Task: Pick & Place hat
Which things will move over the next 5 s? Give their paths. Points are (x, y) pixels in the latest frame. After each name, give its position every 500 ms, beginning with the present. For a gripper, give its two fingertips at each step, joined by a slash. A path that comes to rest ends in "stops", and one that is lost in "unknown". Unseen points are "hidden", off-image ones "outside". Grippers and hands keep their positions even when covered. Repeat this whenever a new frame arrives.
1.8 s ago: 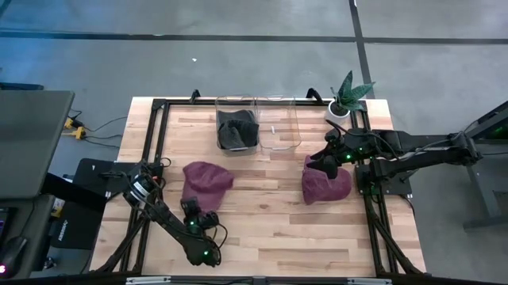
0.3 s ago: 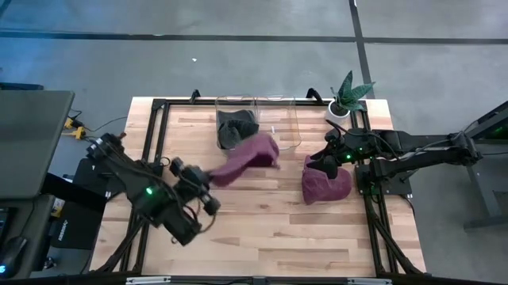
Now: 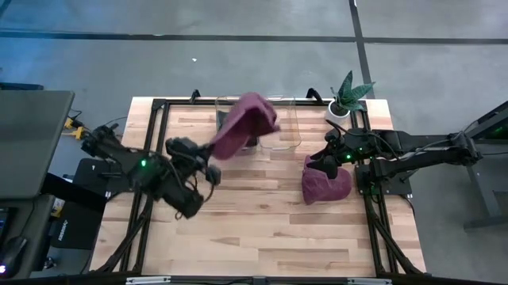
maroon baseball cap: (245, 125) (271, 107) (276, 90) (278, 96) (279, 101) (277, 101) (276, 103) (276, 104) (275, 104) (275, 104) (273, 100)
robot's left gripper: (215, 143)/(215, 143) (241, 119)/(241, 119) (247, 99)/(247, 99) (247, 92)/(247, 92) (250, 93)/(250, 93) (247, 93)/(247, 93) (247, 95)/(247, 95) (242, 93)/(242, 93) (239, 96)/(239, 96) (247, 99)/(247, 99) (245, 97)/(245, 97)
robot's right gripper: (306, 166)/(309, 159) (306, 166)/(309, 159) (306, 166)/(309, 159) (307, 166)/(309, 159) (306, 164)/(309, 157) (306, 162)/(309, 155) (306, 162)/(309, 155) (306, 165)/(308, 155) (302, 145)/(307, 138) (301, 135)/(304, 126) (307, 126)/(314, 117)

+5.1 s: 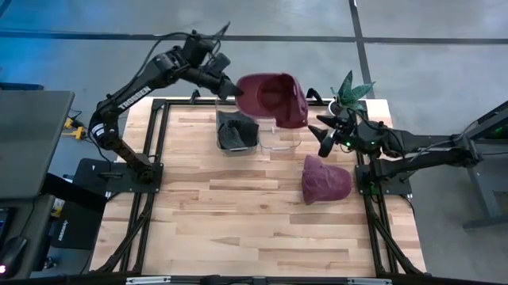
maroon baseball cap: (273, 99) (271, 94) (260, 94) (264, 99) (267, 106) (269, 114) (272, 119) (273, 117) (274, 114) (275, 115) (276, 119)
robot's left gripper: (244, 94)/(244, 94) (240, 89)/(240, 89) (231, 89)/(231, 89) (231, 93)/(231, 93) (230, 97)/(230, 97) (239, 107)/(239, 107) (249, 112)/(249, 112) (249, 105)/(249, 105) (250, 105)/(250, 105) (252, 108)/(252, 108) (251, 112)/(251, 112)
robot's right gripper: (308, 126)/(315, 117) (305, 132)/(311, 122) (308, 131)/(315, 121) (303, 128)/(311, 117) (294, 119)/(302, 105) (285, 120)/(292, 106) (283, 114)/(290, 103) (288, 114)/(294, 103) (303, 107)/(310, 99) (298, 109)/(304, 101) (290, 113)/(294, 104)

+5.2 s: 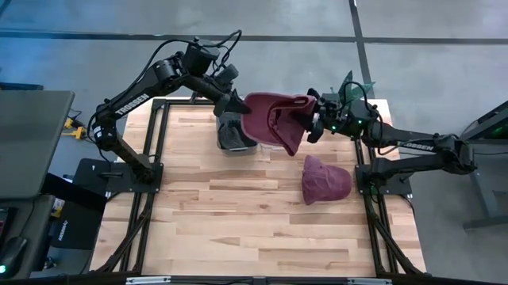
maroon baseball cap: (276, 120) (278, 122) (280, 123) (282, 125) (287, 127) (285, 120) (284, 120) (288, 123) (289, 126) (286, 128) (284, 130)
robot's left gripper: (251, 112)/(251, 112) (251, 110)/(251, 110) (248, 108)/(250, 114) (234, 71)/(241, 77) (219, 72)/(227, 77) (217, 74)/(226, 79) stops
robot's right gripper: (290, 112)/(293, 104) (291, 110)/(291, 110) (291, 111)/(291, 111) (292, 112)/(292, 112) (293, 109)/(293, 109) (281, 105)/(281, 105) (281, 107)/(281, 107) (284, 114)/(284, 114) (286, 120)/(286, 120) (282, 126)/(282, 126) (280, 129)/(280, 129)

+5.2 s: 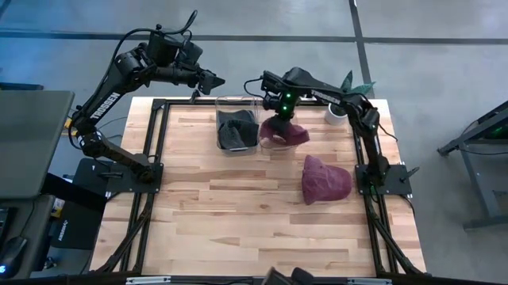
maroon baseball cap: (283, 131) (280, 123) (277, 114) (275, 109) stops
robot's left gripper: (216, 76)/(225, 81) (216, 76)/(225, 81) (215, 78)/(224, 83) (214, 80)/(223, 85) (214, 80)/(223, 85) (209, 94)/(214, 98) (204, 116)/(205, 116) (188, 128)/(187, 126) (191, 135)/(192, 131) (190, 137)/(192, 133) (190, 139)/(193, 135)
robot's right gripper: (280, 128)/(280, 128) (277, 109)/(277, 109) (272, 105)/(273, 103) (271, 103)/(277, 93) (270, 107)/(276, 96) (269, 98)/(274, 84) (293, 95)/(299, 80) (304, 122)/(310, 112) (315, 151)/(322, 144) (310, 166)/(318, 159) (304, 157)/(317, 151)

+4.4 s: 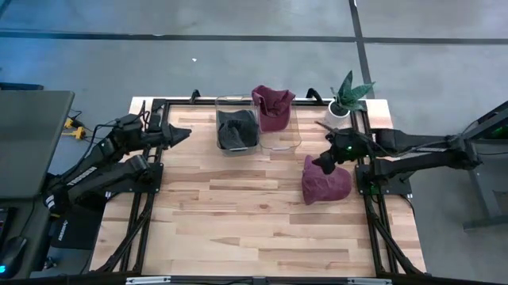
maroon baseball cap: (325, 181) (325, 181) (325, 181) (325, 181) (325, 181) (326, 181) (327, 181) (331, 182) (335, 182) stops
robot's left gripper: (190, 134)/(192, 131) (190, 139)/(193, 135) (190, 140)/(193, 136) (191, 143)/(193, 141) stops
robot's right gripper: (312, 162)/(319, 156) (306, 158)/(318, 152) (296, 170)/(310, 164) (298, 181)/(313, 177) (301, 181)/(316, 179) (301, 182)/(315, 179) (303, 182)/(317, 179) (310, 181)/(323, 178) (324, 184)/(332, 182) (325, 180)/(325, 180) (322, 177)/(322, 177)

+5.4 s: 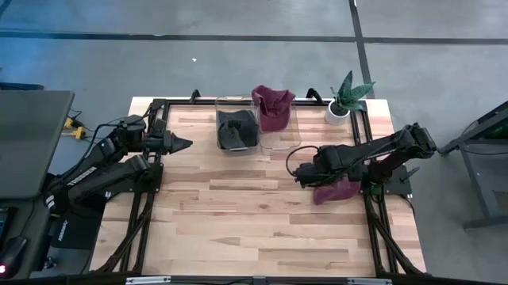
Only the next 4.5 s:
maroon baseball cap: (335, 182) (335, 182) (335, 182) (329, 178) (320, 174) (314, 170) (309, 167) (306, 161) (305, 156) (305, 156)
robot's left gripper: (191, 145)/(193, 143) (191, 145)/(193, 143) (191, 145)/(193, 142) (190, 145)/(193, 142) (190, 145)/(193, 142) (190, 144)/(193, 141) (190, 144)/(193, 141) (197, 139)/(199, 135) (223, 140)/(221, 136) (242, 125)/(238, 127)
robot's right gripper: (328, 175)/(331, 175) (330, 181)/(345, 181) (328, 182)/(342, 183) (332, 183)/(333, 183) (325, 176)/(325, 176) (320, 172)/(320, 172) (314, 167)/(314, 167) (309, 162)/(309, 162) stops

